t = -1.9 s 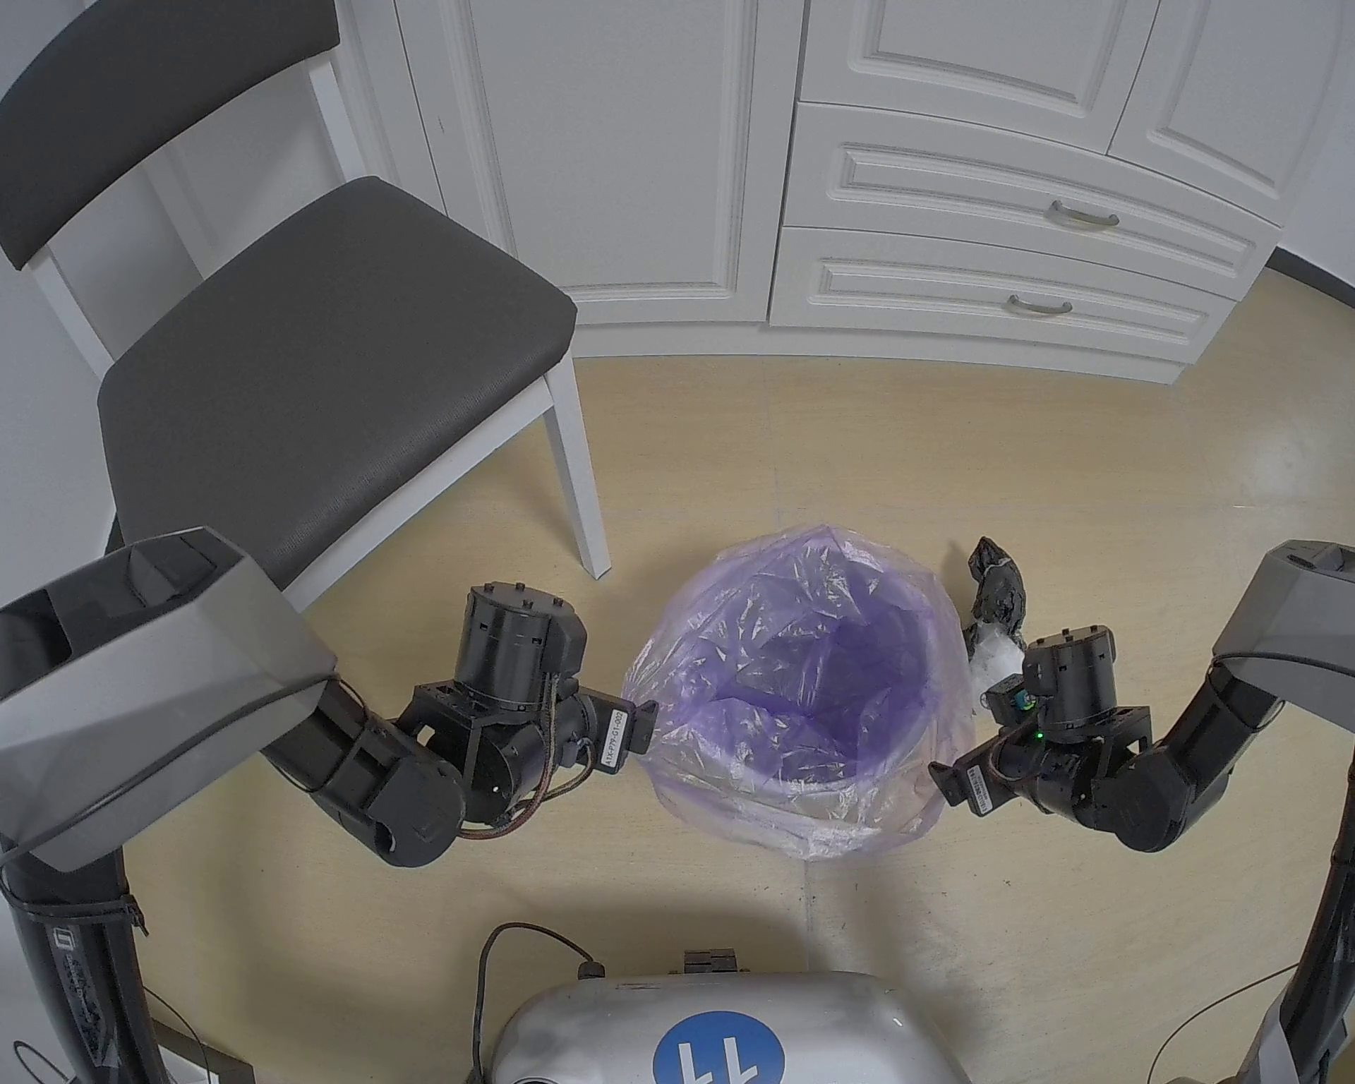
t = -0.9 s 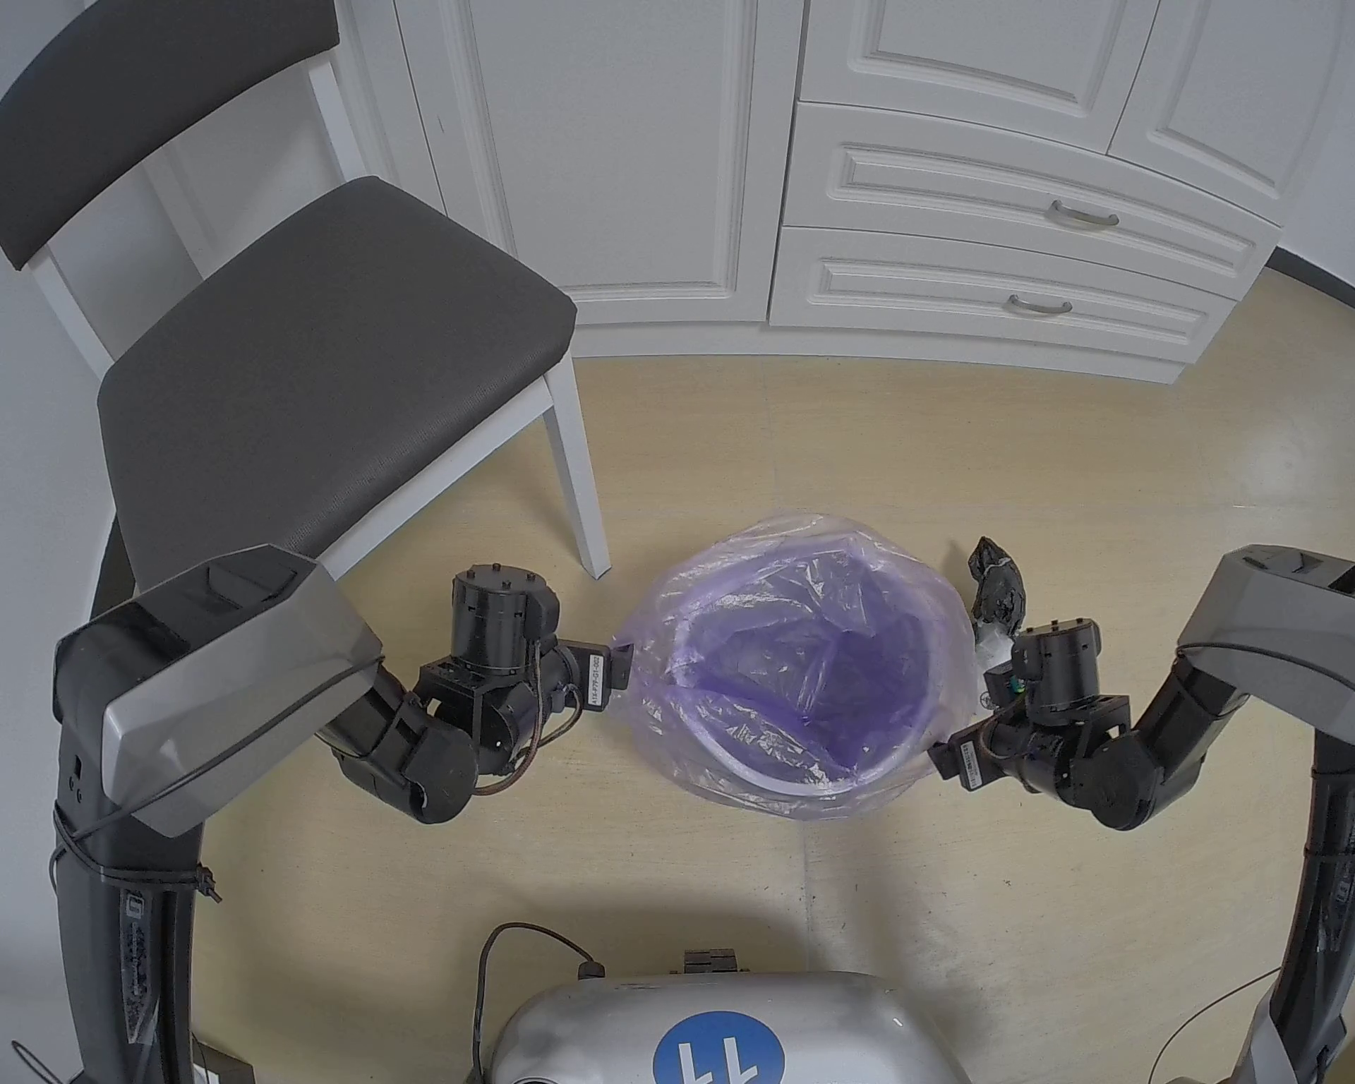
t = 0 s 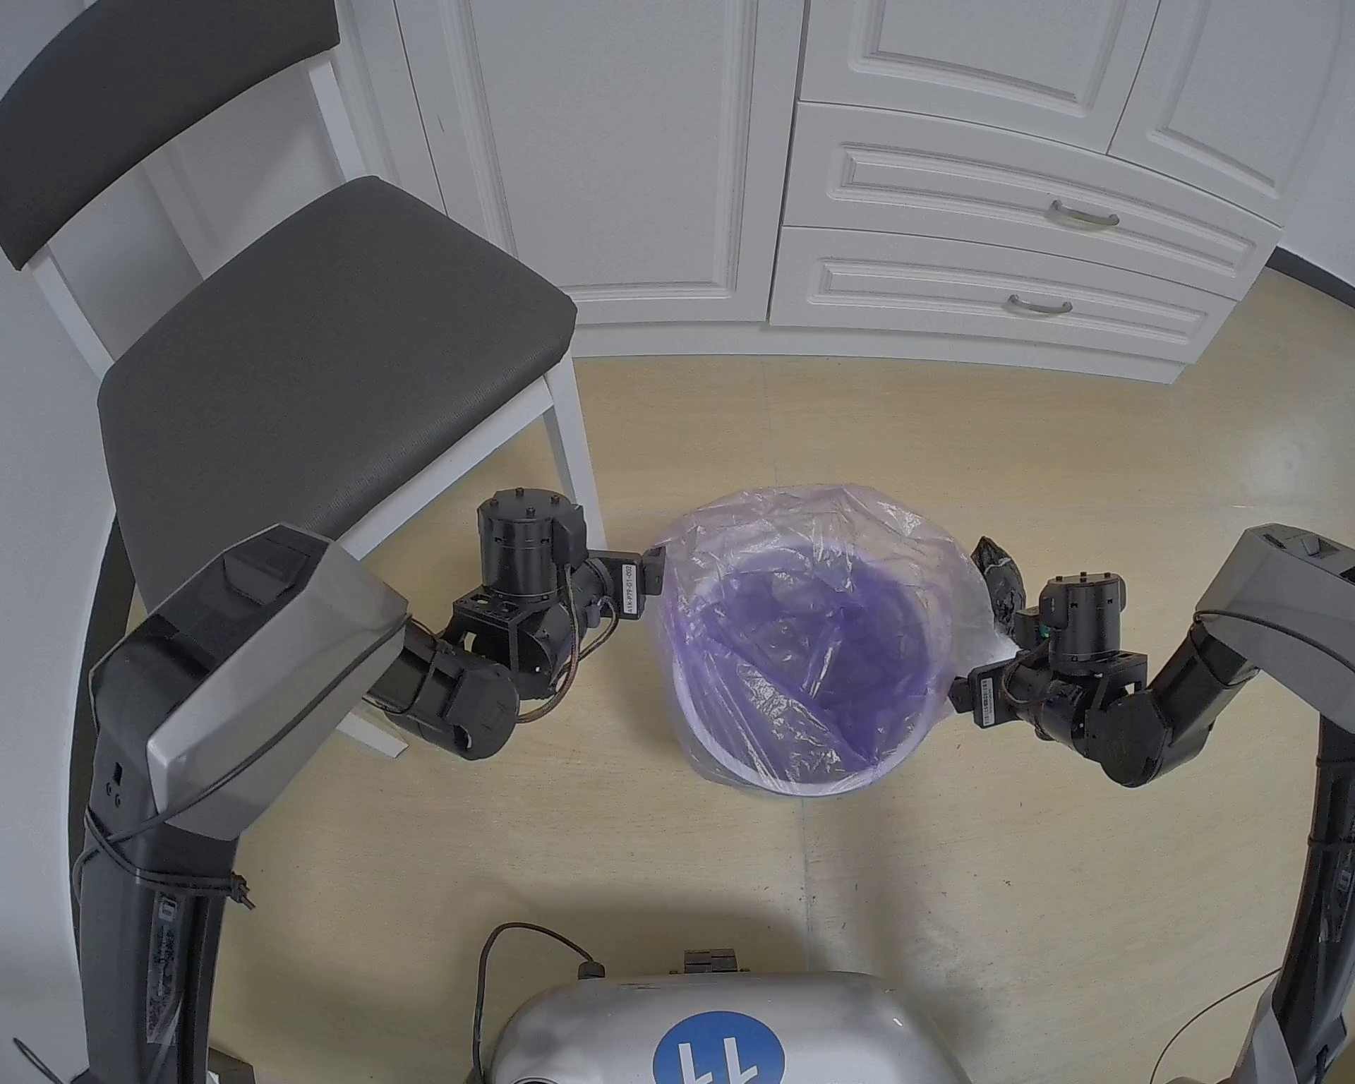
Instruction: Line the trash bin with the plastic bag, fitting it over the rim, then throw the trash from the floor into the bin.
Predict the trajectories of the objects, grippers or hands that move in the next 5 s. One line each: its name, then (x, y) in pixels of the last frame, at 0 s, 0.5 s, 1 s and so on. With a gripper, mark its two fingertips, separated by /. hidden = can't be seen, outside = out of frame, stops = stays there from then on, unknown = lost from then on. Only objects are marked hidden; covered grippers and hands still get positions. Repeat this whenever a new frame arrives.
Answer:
purple plastic bag: (817, 639) (811, 659) (804, 678) (802, 691) stops
robot's left gripper: (558, 546)/(658, 553) (538, 593)/(631, 599) (506, 628)/(603, 641) (499, 657)/(596, 676) (602, 596)/(713, 622) (654, 613)/(768, 644) (626, 630)/(734, 661) (550, 641)/(661, 668) (540, 680)/(651, 699) (543, 715)/(646, 720) (532, 698)/(636, 697)
robot's right gripper: (951, 679)/(1035, 656) (934, 708)/(1014, 688) (937, 753)/(1016, 720) (956, 805)/(1028, 754) (916, 861)/(987, 800) (904, 882)/(974, 817) (910, 885)/(978, 816) (923, 871)/(992, 803) (935, 873)/(1001, 799) (931, 877)/(996, 808) (947, 859)/(1013, 792)

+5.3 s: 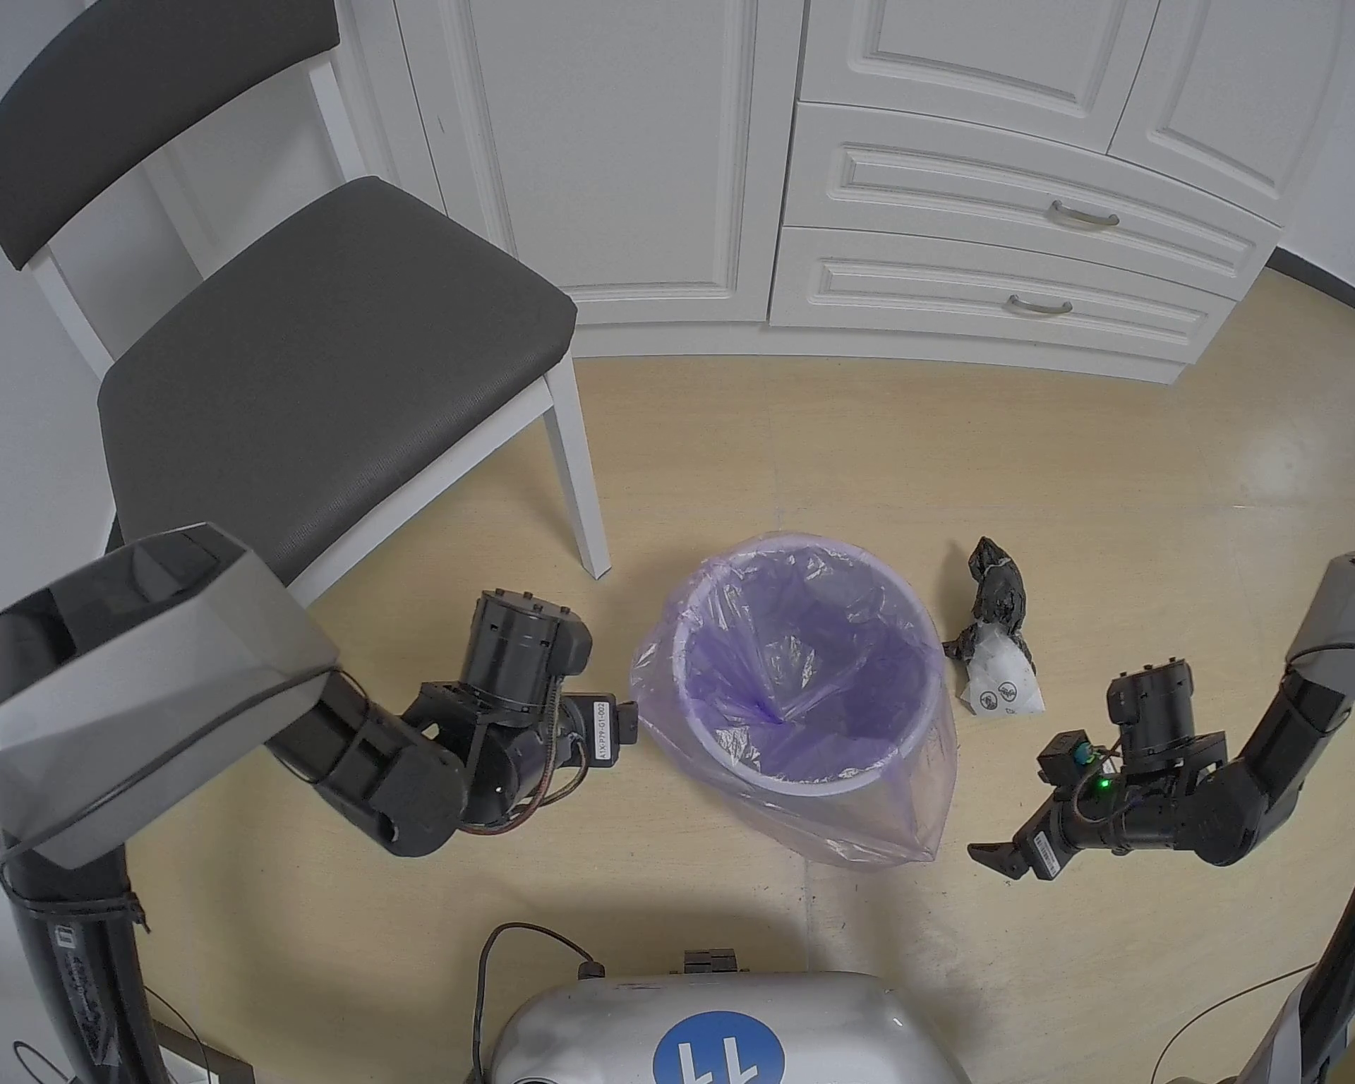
robot's left gripper: (519, 711)/(629, 714) (479, 702)/(605, 712) (427, 701)/(565, 731) (382, 647)/(533, 719) (420, 648)/(572, 724) (427, 617)/(581, 680) (423, 584)/(577, 634) (423, 566)/(577, 608) (420, 534)/(575, 563) stops
robot's right gripper: (975, 851)/(1041, 780) (1047, 825)/(1123, 758) (1129, 828)/(1211, 763) (1205, 752)/(1284, 697) (1213, 729)/(1291, 677) (1211, 675)/(1285, 652) (1194, 669)/(1270, 648) (1200, 674)/(1282, 640) (1203, 663)/(1283, 637) (1136, 589)/(1215, 582) (1053, 561)/(1126, 571)

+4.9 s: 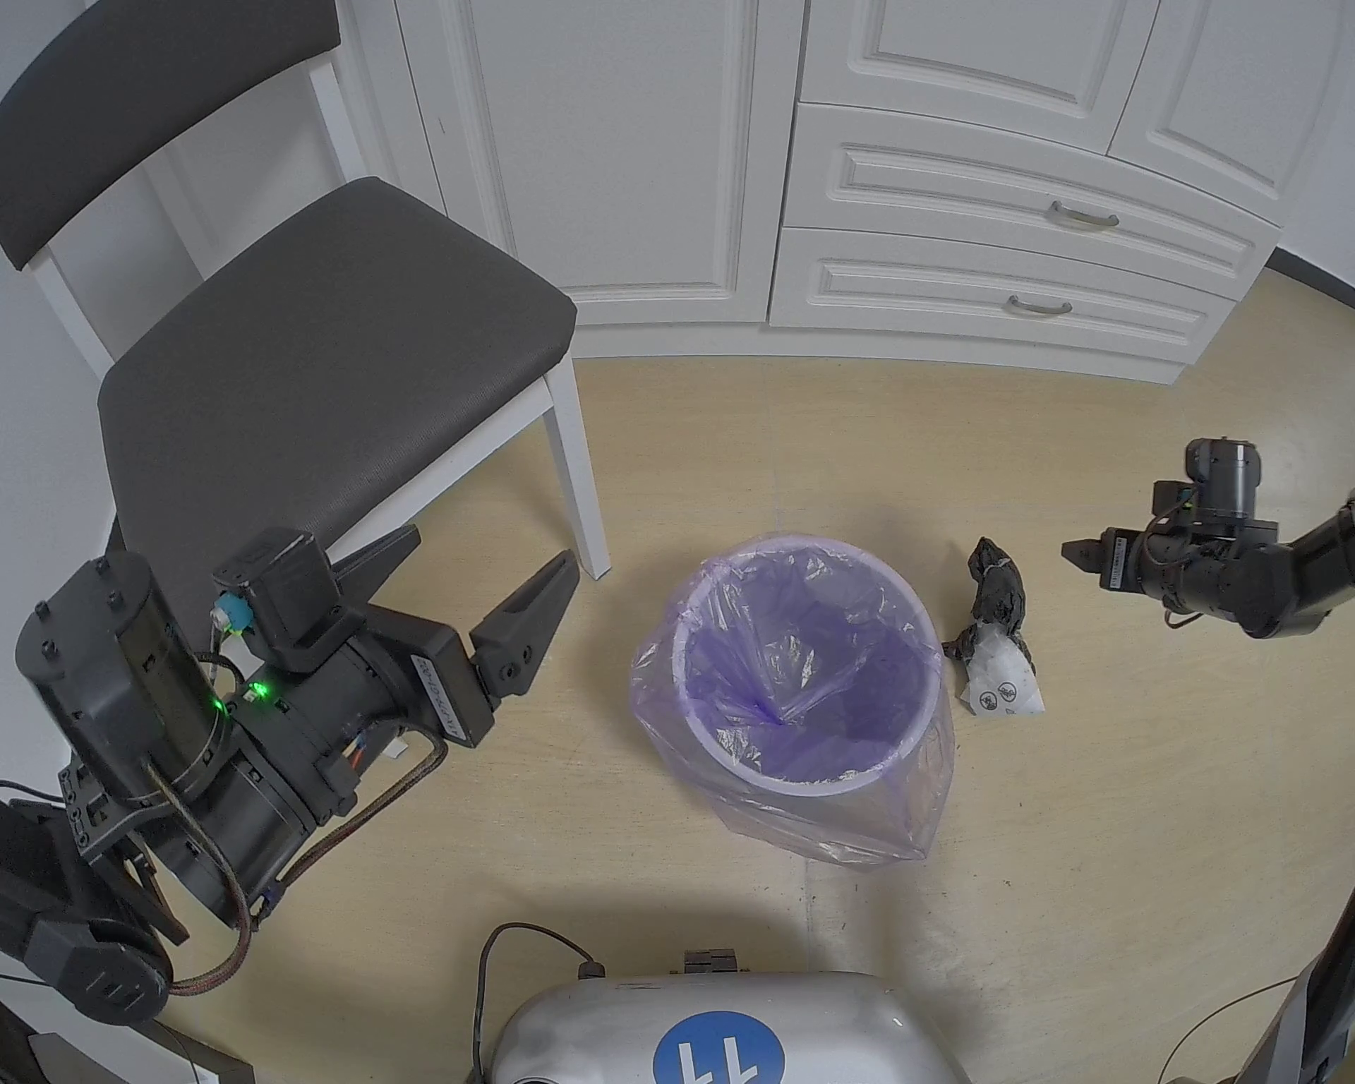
crumpled black and white trash: (995, 633) (995, 633) (995, 633) (995, 633) (996, 633) (1000, 636) (1013, 638) (1038, 624) (1081, 587) (1101, 557) (1029, 556)
robot's left gripper: (420, 544)/(570, 569) (418, 539)/(566, 562) (412, 540)/(558, 562) (409, 543)/(554, 564) (401, 540)/(545, 560) (399, 540)/(543, 559) (314, 482)/(457, 501) (204, 432)/(344, 453) (165, 424)/(305, 441) (155, 420)/(295, 435) (153, 419)/(294, 434)
robot's right gripper: (1069, 552)/(1143, 560) (1021, 607)/(1091, 615) (995, 616)/(1062, 629) (966, 604)/(1028, 629) (975, 610)/(1032, 637) (1000, 632)/(1004, 634) (1006, 648)/(1010, 650) (1036, 616)/(1040, 618) (1079, 577)/(1084, 578) (1110, 544)/(1115, 545) (1095, 517)/(1101, 517)

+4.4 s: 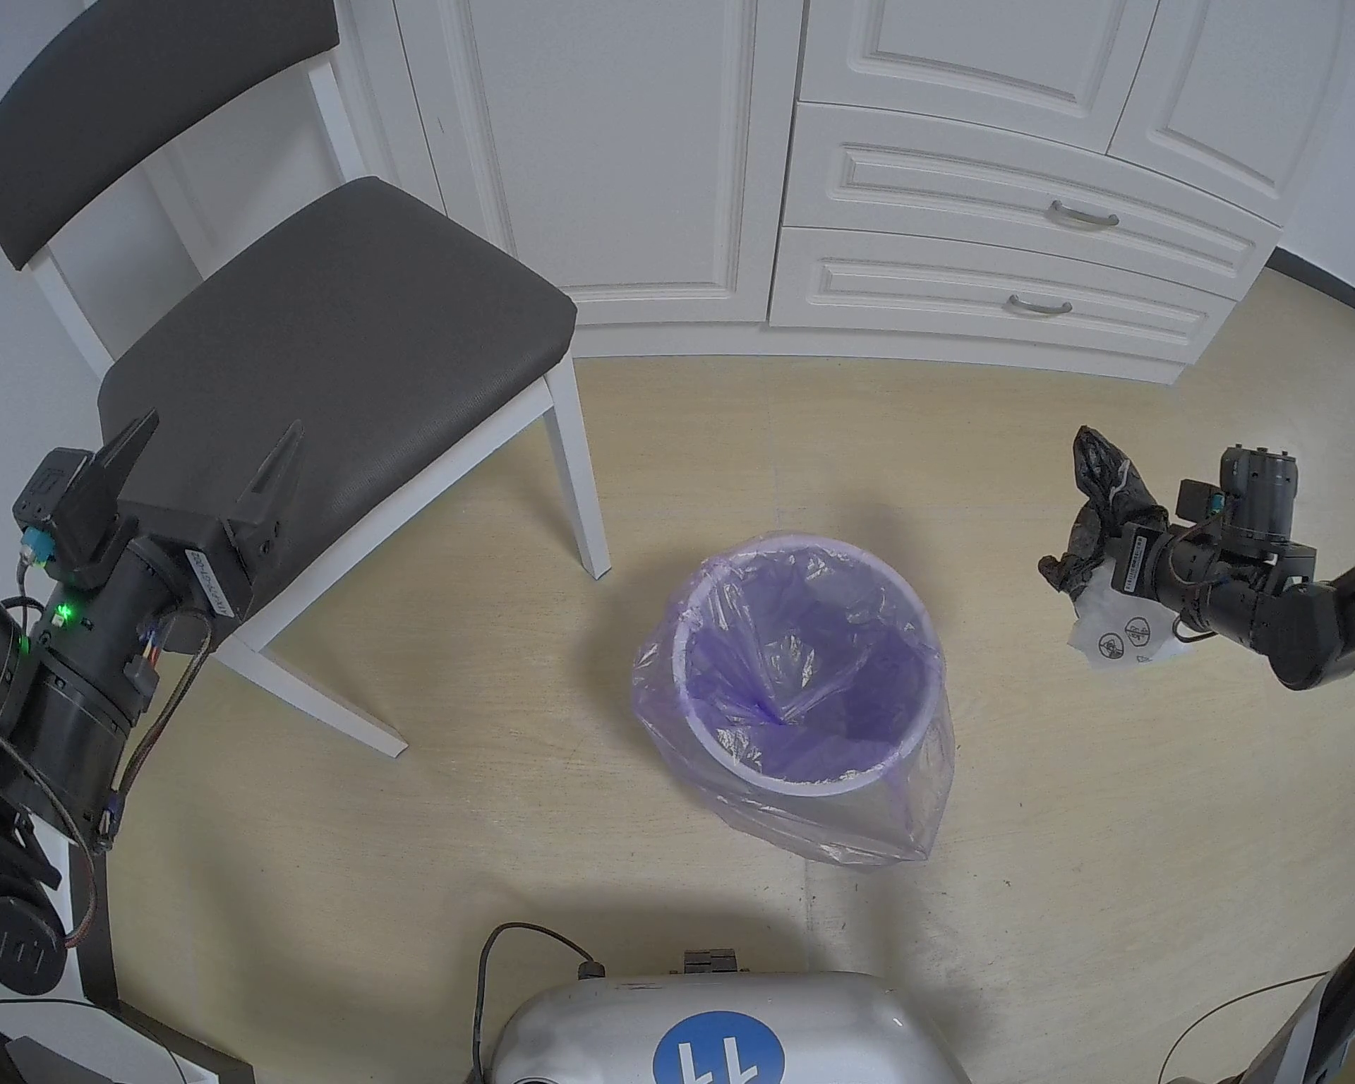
purple plastic bag: (798, 697) (798, 697) (798, 697) (798, 697) (799, 701) (807, 718) (828, 707) stops
round white trash bin: (802, 671) (802, 671) (802, 671) (802, 671) (804, 677) (814, 695) (832, 677) stops
crumpled black and white trash: (1116, 557) (1043, 556) (971, 555) (896, 571) (818, 653) (775, 704) (798, 654) (817, 637) (811, 658) (836, 633) (834, 645)
robot's left gripper: (159, 424)/(299, 439) (151, 419)/(291, 433) (159, 422)/(301, 439) (162, 426)/(304, 445) (161, 428)/(303, 447) (169, 438)/(310, 460) stops
robot's right gripper: (1109, 548)/(1115, 549) (1105, 529)/(1111, 530) (1028, 496)/(1035, 497) (882, 567)/(890, 567) (829, 639)/(836, 639) (758, 707)/(765, 707) (800, 648)/(807, 647) (818, 625)/(825, 625) (817, 645)/(823, 645) (839, 631)/(846, 631) (837, 633)/(844, 634)

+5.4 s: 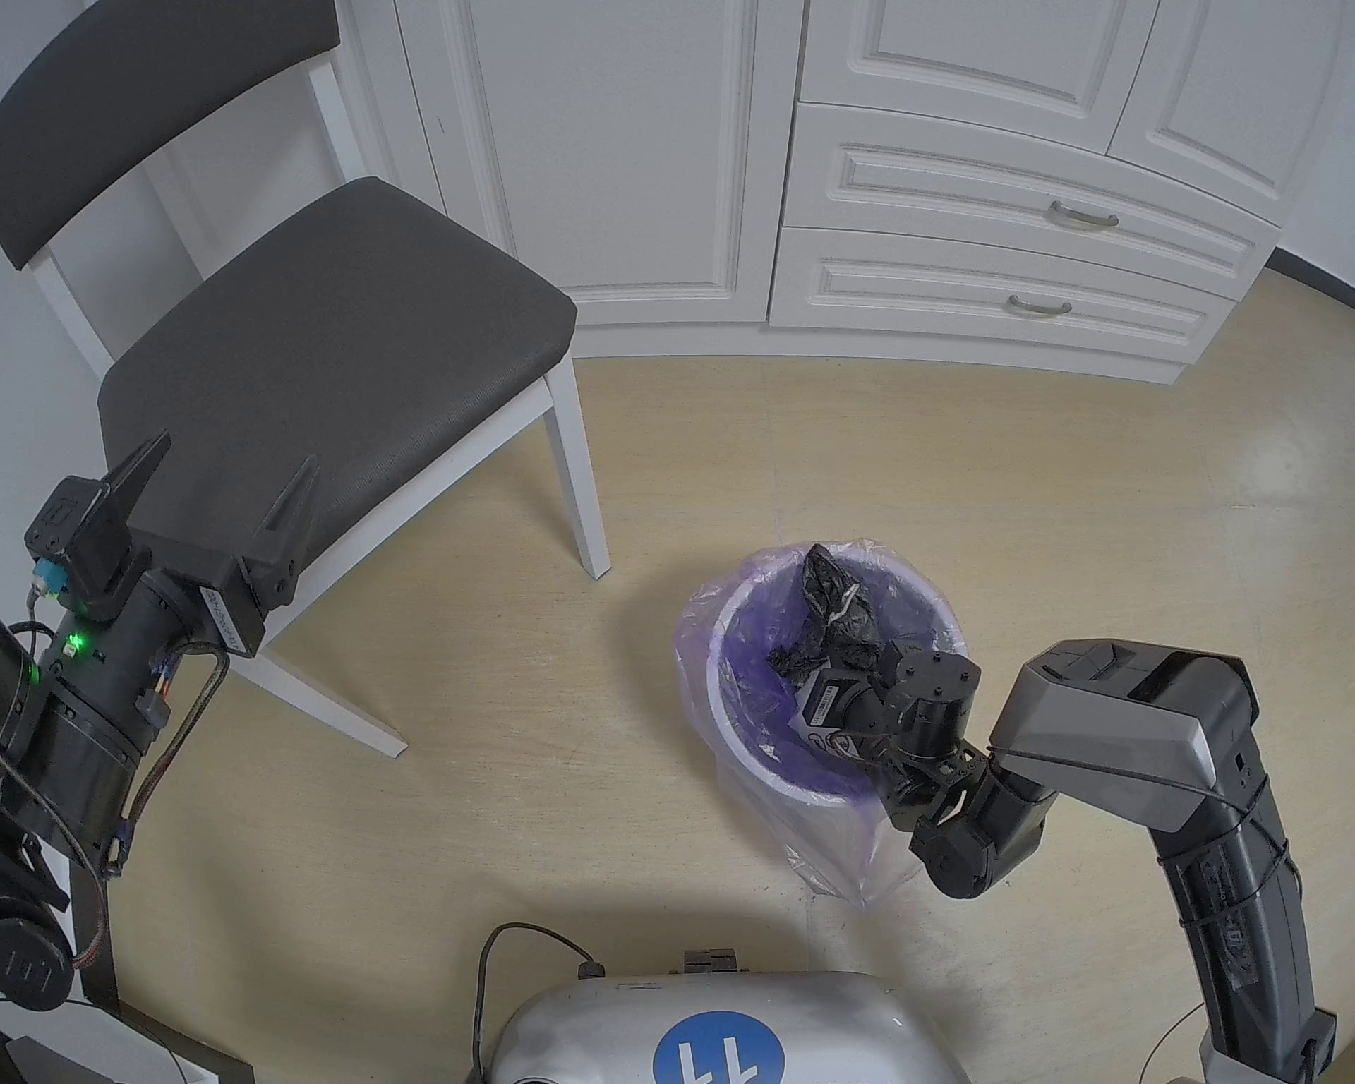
robot's left gripper: (172, 446)/(314, 473) (172, 446)/(315, 473) (172, 446)/(315, 474) (171, 446)/(314, 474) (120, 436)/(257, 453) (10, 384)/(124, 379) outside outside outside outside (13, 866)/(113, 925)
robot's right gripper: (835, 647)/(842, 648) (793, 642)/(877, 650) (793, 626)/(886, 633) (833, 590)/(937, 593) (1038, 522)/(1140, 527) (1353, 448)/outside outside outside outside outside outside

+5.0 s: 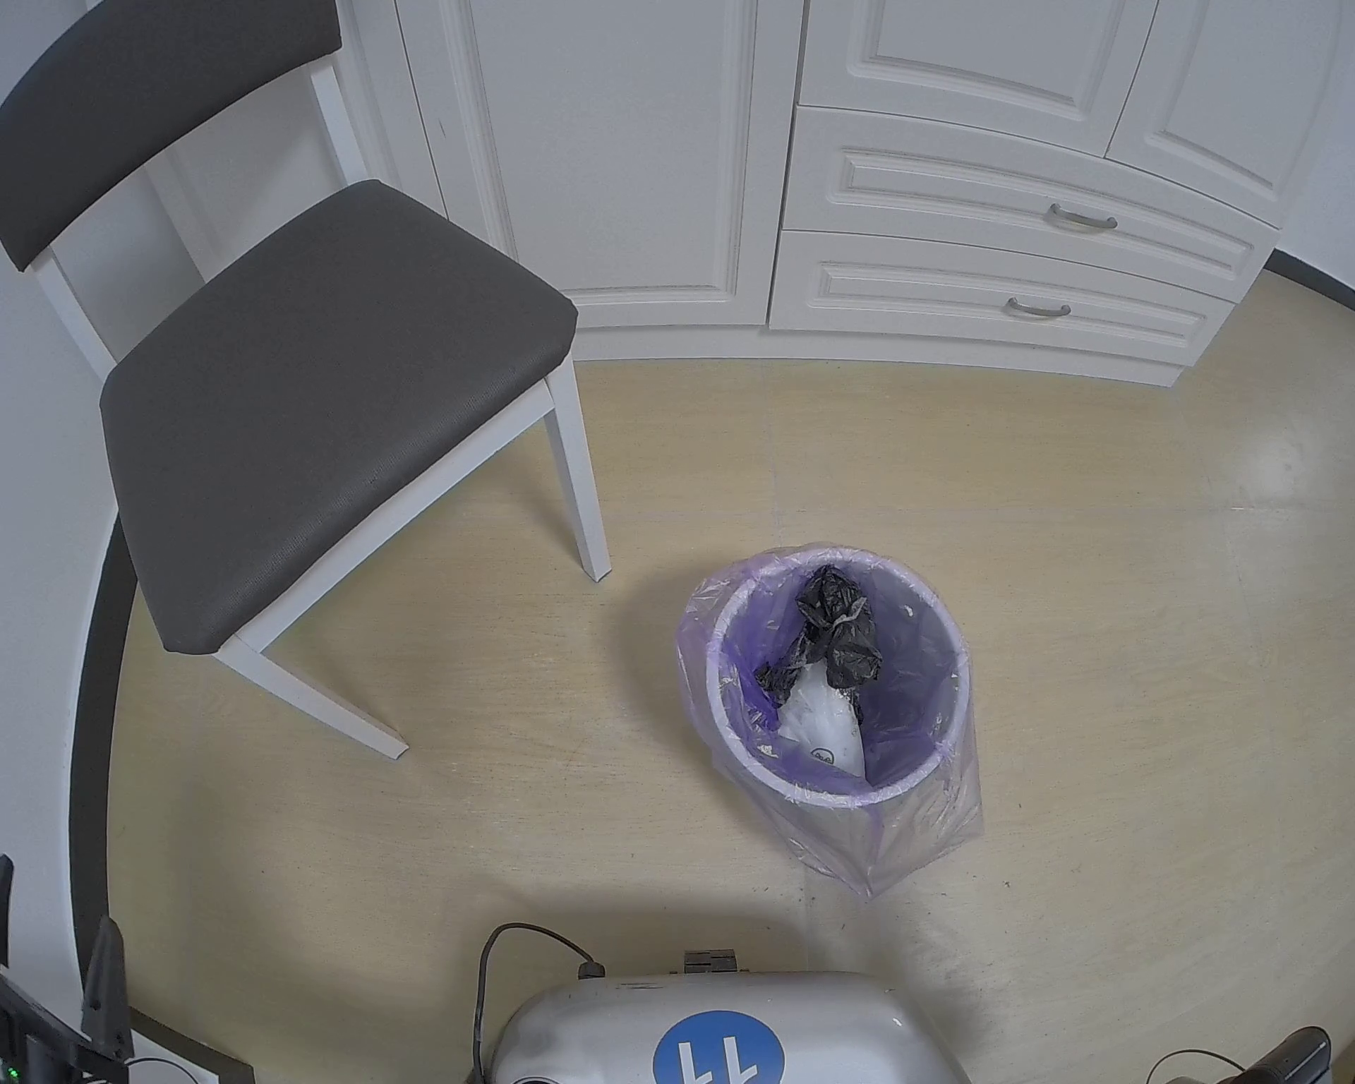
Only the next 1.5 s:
robot's left gripper: (13, 866)/(113, 925) (61, 912)/(161, 965) stops
robot's right gripper: outside (1309, 873)/outside (1271, 912)/(1343, 860) (1259, 925)/(1333, 875)

